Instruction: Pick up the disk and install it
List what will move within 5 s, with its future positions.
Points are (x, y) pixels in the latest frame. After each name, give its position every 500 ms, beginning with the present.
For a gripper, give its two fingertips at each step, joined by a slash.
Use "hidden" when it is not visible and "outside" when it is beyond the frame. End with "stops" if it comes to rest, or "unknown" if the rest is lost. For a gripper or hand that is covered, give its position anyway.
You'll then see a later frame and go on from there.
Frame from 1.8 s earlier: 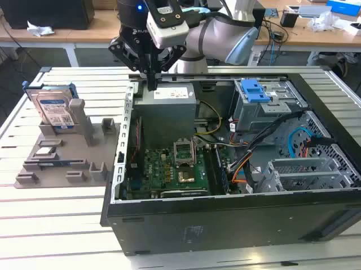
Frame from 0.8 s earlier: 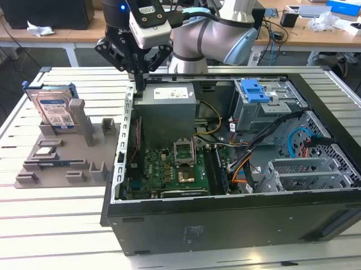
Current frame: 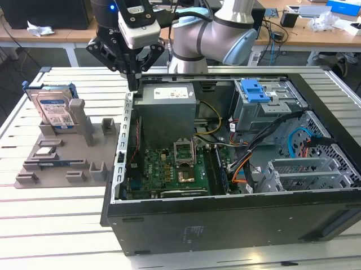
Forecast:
gripper: (133, 89)/(132, 89) (129, 89)/(128, 89) (123, 89)/(123, 89) (119, 89)/(118, 89) (116, 89)/(115, 89) (113, 89)/(113, 89) (110, 89)/(110, 89) (107, 89)/(107, 89) (105, 89)/(104, 89) (102, 89)/(102, 89) (100, 89)/(99, 89)

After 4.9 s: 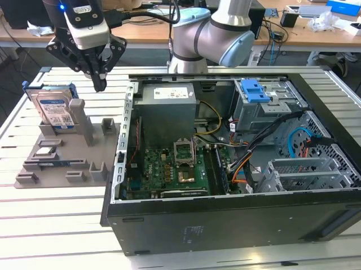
gripper: (100, 89)/(100, 89) (97, 89)/(97, 89) (94, 89)/(94, 89) (92, 89)/(92, 89) (90, 89)/(90, 89) (87, 89)/(87, 89) (85, 89)/(85, 89) (83, 89)/(82, 89) (80, 89)/(80, 89) (76, 89)/(75, 89) (73, 90)/(72, 89)

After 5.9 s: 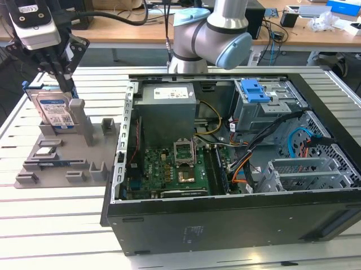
gripper: (67, 90)/(67, 90) (65, 90)/(64, 90) (61, 90)/(61, 90) (57, 90)/(57, 90) (54, 90)/(54, 90) (51, 90)/(51, 90) (48, 90)/(48, 90) (44, 90)/(44, 90) (36, 90)/(36, 90) (31, 90)/(30, 90) (27, 90)/(26, 90)

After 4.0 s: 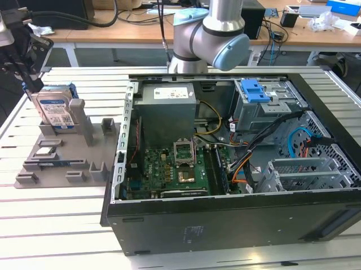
gripper: (36, 90)/(36, 90) (31, 90)/(30, 90) (27, 90)/(26, 90) (24, 90)/(23, 90) (21, 90)/(20, 90) (17, 90)/(16, 90) (16, 89)/(15, 89) (20, 84)/(20, 84) stops

